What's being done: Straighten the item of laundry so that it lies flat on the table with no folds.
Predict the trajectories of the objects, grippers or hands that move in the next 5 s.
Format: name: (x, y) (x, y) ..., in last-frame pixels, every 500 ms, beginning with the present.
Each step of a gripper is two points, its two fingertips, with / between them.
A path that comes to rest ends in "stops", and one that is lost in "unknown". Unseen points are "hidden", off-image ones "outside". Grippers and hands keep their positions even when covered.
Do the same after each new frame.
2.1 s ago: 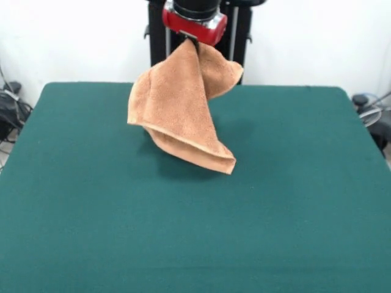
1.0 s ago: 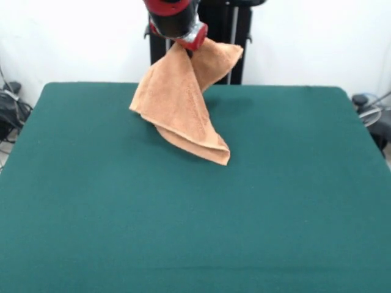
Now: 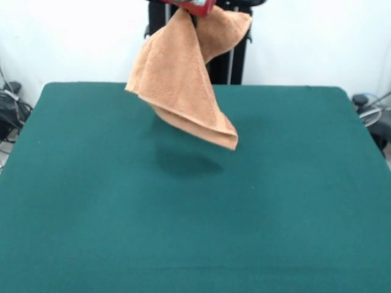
orange towel: (185, 78) (166, 110) (163, 140) (166, 149) (166, 150) stops
gripper: (190, 27)/(189, 27) (173, 54)/(173, 54) (168, 93)/(168, 93) (176, 107)/(175, 107) (175, 110)/(175, 110) (174, 113)/(174, 113) (187, 117)/(166, 110) (187, 123)/(165, 115) (185, 99)/(161, 91) (182, 42)/(156, 32) (119, 87)/(95, 77)

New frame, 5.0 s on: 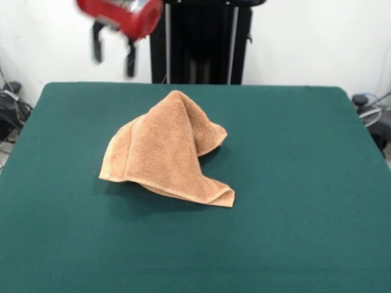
orange towel: (166, 152) (166, 152) (166, 151) (167, 150) (172, 150) (185, 153) (207, 159) (221, 158) (228, 155) stops
gripper: (117, 89)/(93, 78) (88, 138)/(66, 129) (130, 140)/(113, 134) (129, 134)/(129, 134) (133, 136)/(133, 136) (157, 137)/(157, 137) (198, 143)/(198, 143) (245, 140)/(245, 140) (265, 129)/(265, 129) (254, 123)/(254, 123) (224, 121)/(224, 121)

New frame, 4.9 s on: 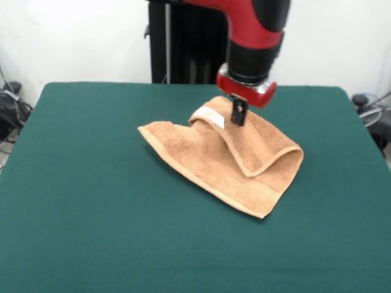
gripper: (242, 123)/(242, 123) (216, 112)/(216, 112) (209, 97)/(209, 97) (180, 114)/(180, 114) (162, 148)/(162, 148) (164, 162)/(164, 162) (168, 160)/(168, 160) (185, 155)/(185, 155) (198, 157)/(198, 157) (200, 163)/(200, 163) (200, 164)/(200, 164)

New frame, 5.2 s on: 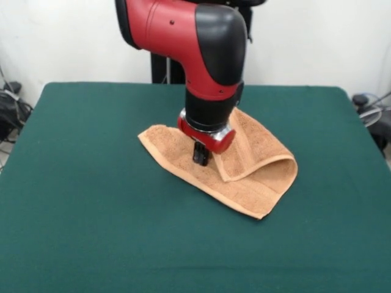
orange towel: (224, 157) (232, 159) (239, 160) (240, 159) (239, 159) (239, 159) (239, 159) (239, 159) (239, 159) (238, 161) (235, 162)
gripper: (201, 164)/(201, 164) (211, 169)/(211, 169) (244, 176)/(244, 176) (253, 180)/(253, 180) (258, 175)/(258, 175) (296, 137)/(296, 137) (290, 142)/(290, 142) (263, 146)/(263, 146) (243, 144)/(243, 144) (228, 156)/(228, 156) (222, 163)/(222, 163)

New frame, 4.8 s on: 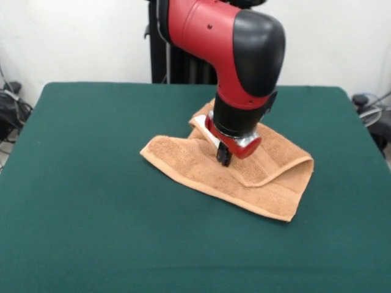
gripper: (222, 163)/(222, 163) (222, 162)/(222, 162) (216, 157)/(216, 157) (195, 155)/(195, 155) (171, 181)/(171, 181) (171, 183)/(171, 183) (177, 178)/(177, 178) (204, 157)/(204, 157) (211, 168)/(211, 168) (210, 173)/(210, 173) (210, 173)/(210, 173)

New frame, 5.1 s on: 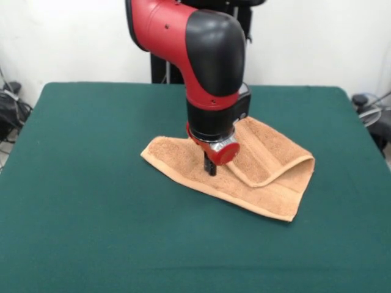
gripper: (210, 173)/(210, 173) (211, 173)/(211, 173) (227, 172)/(227, 172) (239, 172)/(239, 172) (241, 175)/(241, 175) (248, 177)/(248, 177) (267, 169)/(267, 169) (283, 156)/(283, 156) (288, 156)/(288, 156) (277, 162)/(277, 162) (270, 167)/(270, 167)

